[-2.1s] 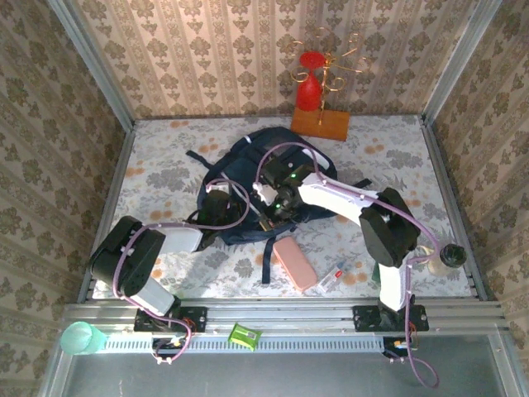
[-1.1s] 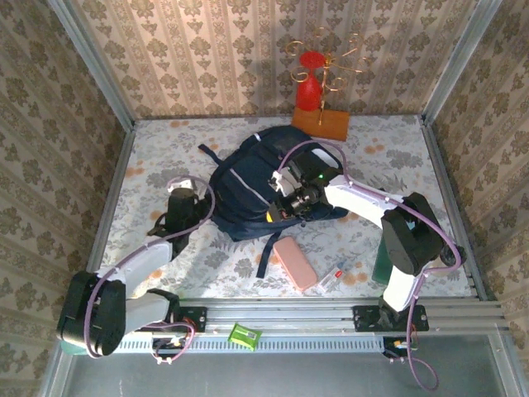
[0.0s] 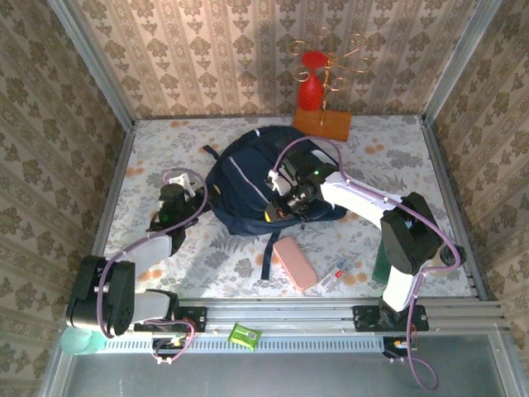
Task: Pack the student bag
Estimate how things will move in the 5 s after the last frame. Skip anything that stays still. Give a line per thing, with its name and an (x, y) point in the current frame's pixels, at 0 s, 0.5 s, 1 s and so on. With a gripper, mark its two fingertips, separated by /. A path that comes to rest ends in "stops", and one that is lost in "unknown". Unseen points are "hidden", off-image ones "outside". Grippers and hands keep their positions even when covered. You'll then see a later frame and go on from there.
navy blue backpack: (270, 182) (266, 184) (263, 187) (259, 185) (254, 185) (254, 178) stops
left gripper: (215, 189)/(217, 194) (212, 190)/(215, 195) (210, 191)/(213, 196) (207, 190)/(209, 195) (204, 183)/(207, 188) (203, 197)/(205, 202) (205, 200)/(207, 205) (204, 197)/(207, 202) (217, 201)/(219, 208) (242, 212)/(245, 224) (261, 216)/(263, 231)
right gripper: (266, 214)/(269, 220) (259, 214)/(262, 219) (252, 213)/(255, 219) (253, 214)/(256, 220) (242, 207)/(246, 213) (255, 202)/(258, 208) (250, 215)/(255, 222) (245, 216)/(250, 223) (262, 202)/(266, 211) (285, 185)/(288, 195) (299, 187)/(301, 196)

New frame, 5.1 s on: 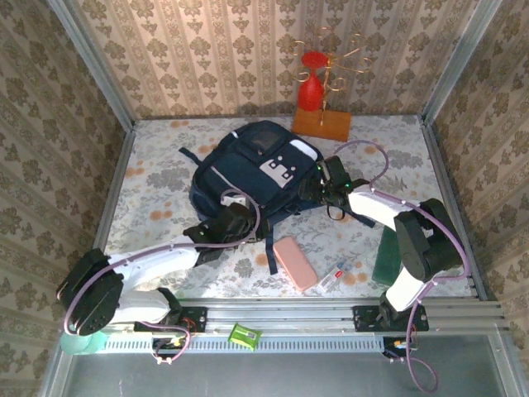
left gripper: (264, 217)/(267, 232) (264, 216)/(266, 229) (262, 215)/(264, 230) (262, 215)/(264, 230) (260, 220)/(260, 232) (257, 223)/(256, 233) (249, 221)/(248, 232) (242, 219)/(241, 232) (249, 223)/(246, 238) stops

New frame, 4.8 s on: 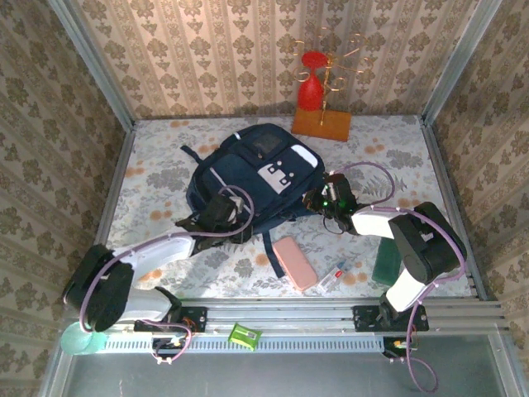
left gripper: (250, 223)/(247, 238) (251, 222)/(248, 236) (250, 222)/(249, 235) (238, 222)/(236, 236) (240, 223)/(238, 236) (242, 224)/(239, 236) (240, 224)/(238, 235) (222, 221)/(223, 230) (212, 220)/(214, 226) (215, 218)/(218, 226) (228, 217)/(230, 227)
right gripper: (305, 197)/(307, 203) (304, 197)/(306, 203) (306, 196)/(308, 202) (307, 196)/(308, 202) (305, 195)/(307, 202) (304, 195)/(305, 203) (295, 198)/(297, 207) (255, 216)/(263, 225) (231, 226)/(242, 234) (237, 217)/(246, 226) (246, 194)/(253, 204)

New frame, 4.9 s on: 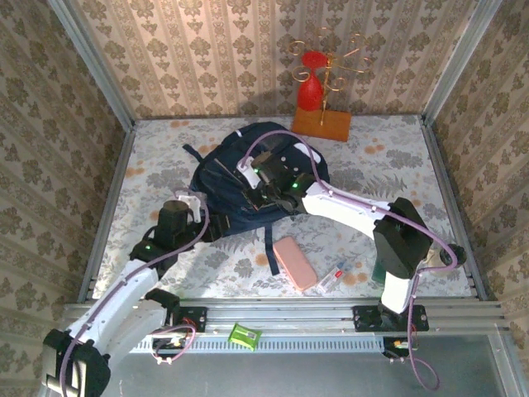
left gripper: (226, 218)/(229, 227) (235, 217)/(236, 227) (241, 216)/(240, 226) (235, 211)/(235, 222) (230, 207)/(229, 218) (230, 201)/(229, 214) (234, 204)/(234, 216) (237, 207)/(237, 218) (233, 207)/(233, 216) stops
right gripper: (246, 196)/(255, 207) (243, 186)/(249, 195) (241, 178)/(244, 185) (241, 178)/(244, 185) (241, 178)/(244, 185) (241, 179)/(244, 186) (242, 182)/(246, 189) stops

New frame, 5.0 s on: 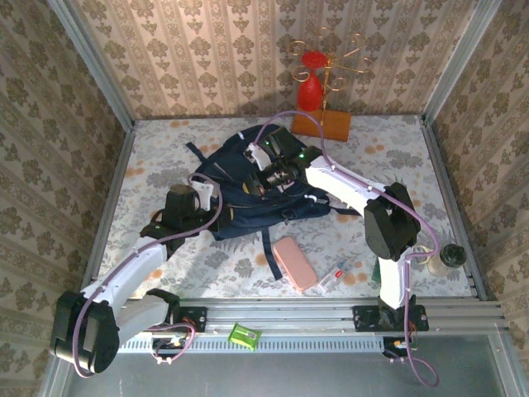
navy blue backpack: (258, 183) (262, 184) (264, 182) (264, 182) (264, 182) (268, 183) (272, 185) (265, 187) (251, 187) (248, 184) (253, 184)
pink pencil case: (295, 263) (295, 263) (295, 263) (295, 263) (295, 263) (297, 263) (301, 263) (305, 263) stops
left gripper: (231, 210)/(231, 218) (239, 213)/(239, 219) (239, 213)/(239, 220) (237, 215)/(237, 222) (234, 217)/(234, 224) (226, 216)/(226, 223) (223, 217)/(223, 223) (227, 226)/(226, 232) (233, 234)/(232, 241) (239, 230)/(237, 237) (234, 224)/(233, 230)
right gripper: (244, 185)/(247, 192) (249, 188)/(255, 198) (259, 226)/(266, 240) (255, 226)/(264, 238) (257, 229)/(265, 239) (270, 230)/(276, 240) (285, 227)/(290, 236) (291, 218)/(296, 227) (288, 209)/(292, 219) (291, 202)/(294, 212) (295, 198)/(297, 206)

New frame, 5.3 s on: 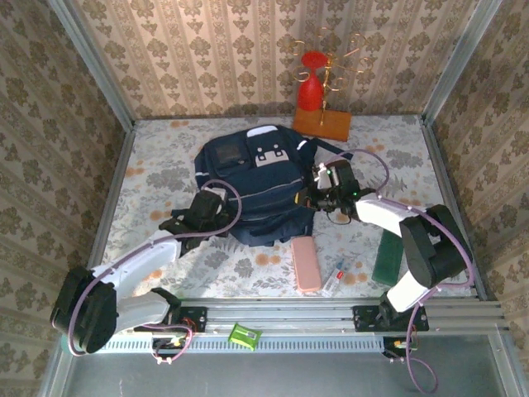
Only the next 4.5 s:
left gripper: (231, 220)/(230, 227) (223, 203)/(223, 209) (219, 202)/(219, 209) (215, 201)/(215, 208) (215, 200)/(215, 207) (234, 195)/(233, 202) (246, 191)/(243, 198) (246, 189)/(243, 196) (245, 183)/(243, 190) (245, 175)/(244, 181)
right gripper: (297, 195)/(298, 203) (298, 185)/(300, 193) (299, 181)/(301, 189) (300, 177)/(302, 184) (298, 171)/(300, 178) (286, 158)/(289, 165) (277, 151)/(282, 158) (275, 151)/(279, 158) (276, 181)/(281, 193) (279, 230)/(286, 249)

